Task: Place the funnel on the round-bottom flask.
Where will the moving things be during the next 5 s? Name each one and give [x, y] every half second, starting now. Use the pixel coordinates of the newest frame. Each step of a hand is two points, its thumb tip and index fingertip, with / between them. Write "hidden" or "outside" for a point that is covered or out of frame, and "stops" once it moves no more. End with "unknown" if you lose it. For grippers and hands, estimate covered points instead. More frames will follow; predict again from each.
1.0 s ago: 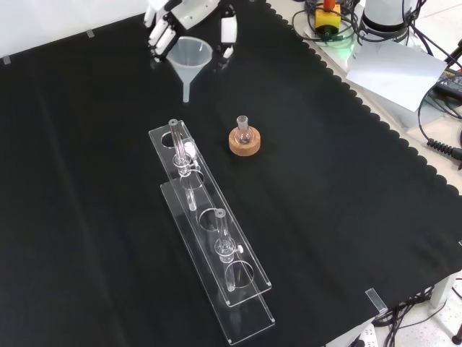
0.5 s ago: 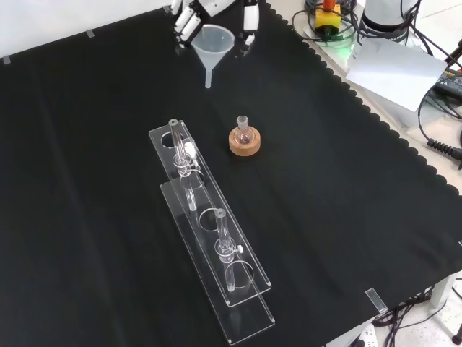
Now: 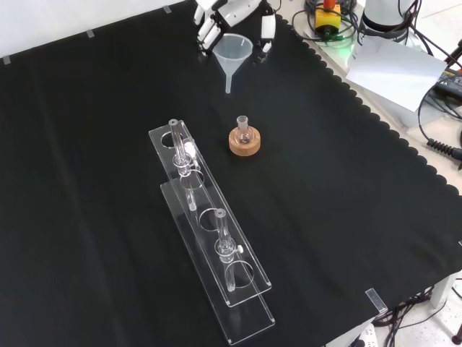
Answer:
translucent plastic funnel: [232, 55] [235, 68] [238, 79] [240, 83] [242, 86] [241, 90] [240, 92] [240, 95] [240, 97] [241, 99] [241, 101]
white five-fingered robot hand: [260, 60]/[205, 56] [263, 73]/[210, 71] [265, 84]/[214, 83] [267, 87]/[216, 87] [268, 91]/[218, 90] [266, 95]/[218, 95] [266, 98]/[217, 98] [264, 100]/[216, 100] [265, 102]/[216, 103] [267, 103]/[215, 106] [267, 100]/[212, 104]

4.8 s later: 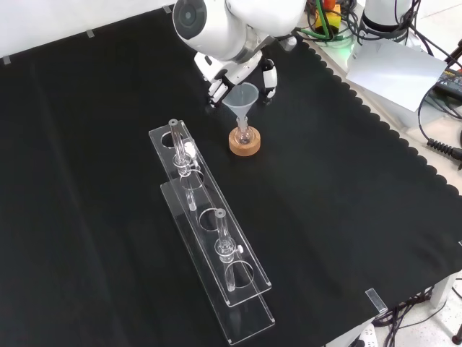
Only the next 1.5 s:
white five-fingered robot hand: [268, 103]/[214, 108] [267, 97]/[209, 97] [266, 90]/[204, 87] [265, 87]/[201, 81]

